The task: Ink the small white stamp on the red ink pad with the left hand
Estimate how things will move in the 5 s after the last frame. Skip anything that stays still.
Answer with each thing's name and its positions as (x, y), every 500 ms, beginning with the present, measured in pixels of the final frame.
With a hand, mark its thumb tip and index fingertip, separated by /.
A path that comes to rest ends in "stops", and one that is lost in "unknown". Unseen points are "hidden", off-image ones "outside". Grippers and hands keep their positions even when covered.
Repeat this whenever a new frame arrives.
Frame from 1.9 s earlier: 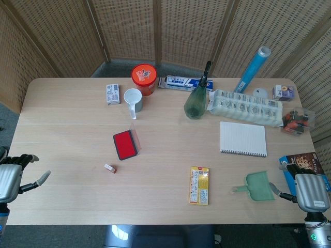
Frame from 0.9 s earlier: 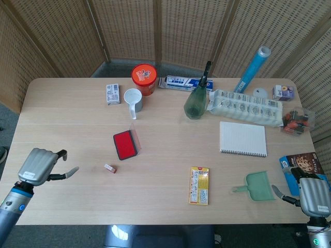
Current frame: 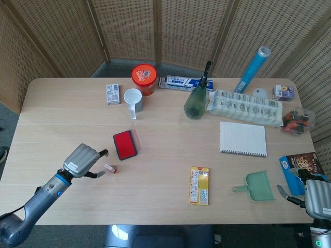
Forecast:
small white stamp: (110, 168) (110, 168) (110, 168) (110, 168) (111, 168) (111, 168) (112, 168) (110, 167) (110, 162) (115, 148) (119, 143)
left hand: (105, 172)/(107, 155) (101, 168)/(104, 156) (100, 168)/(101, 160) (104, 168)/(103, 162) (106, 170)/(106, 164) (108, 171)/(109, 165) (110, 169)/(111, 164) (110, 170)/(109, 165) (110, 165)/(107, 159) (116, 149)/(112, 145) (120, 144)/(115, 140)
right hand: (278, 185)/(290, 171) (276, 183)/(287, 168) (282, 184)/(294, 170) (286, 184)/(299, 170) (290, 184)/(304, 170) (294, 185)/(309, 170) (297, 185)/(312, 171) (299, 186)/(314, 173) (300, 187)/(315, 174) (300, 188)/(315, 176) (301, 188)/(316, 177)

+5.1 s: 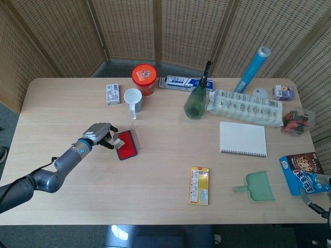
small white stamp: (119, 144) (120, 144) (122, 146) (123, 146) (118, 154) (104, 172) (99, 176) stops
left hand: (121, 145)/(115, 140) (122, 145)/(117, 140) (125, 146)/(120, 142) (126, 146)/(121, 142) (120, 155)/(115, 150) (105, 173)/(100, 168) (101, 177)/(95, 172) (101, 176)/(95, 172) (100, 176)/(94, 171) (100, 176)/(95, 171) (101, 176)/(98, 168)
right hand: (301, 188)/(317, 177) (302, 190)/(317, 179) (306, 192)/(318, 180) (305, 191)/(318, 180) (300, 190)/(314, 178) (294, 188)/(307, 176) (294, 188)/(307, 177) (296, 188)/(310, 177) (297, 189)/(311, 178) stops

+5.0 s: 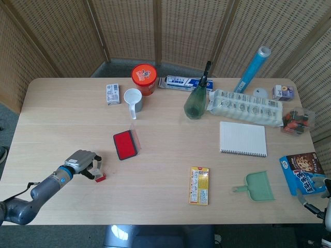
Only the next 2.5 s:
left hand: (101, 176)/(98, 168) (103, 176)/(101, 171) (100, 173)/(104, 157) (94, 162)/(92, 141) (70, 161)/(60, 139) (56, 173)/(43, 156)
right hand: (298, 189)/(312, 179) (299, 189)/(313, 180) (300, 189)/(314, 180) (296, 185)/(309, 174) (275, 179)/(286, 165) (261, 180)/(269, 166)

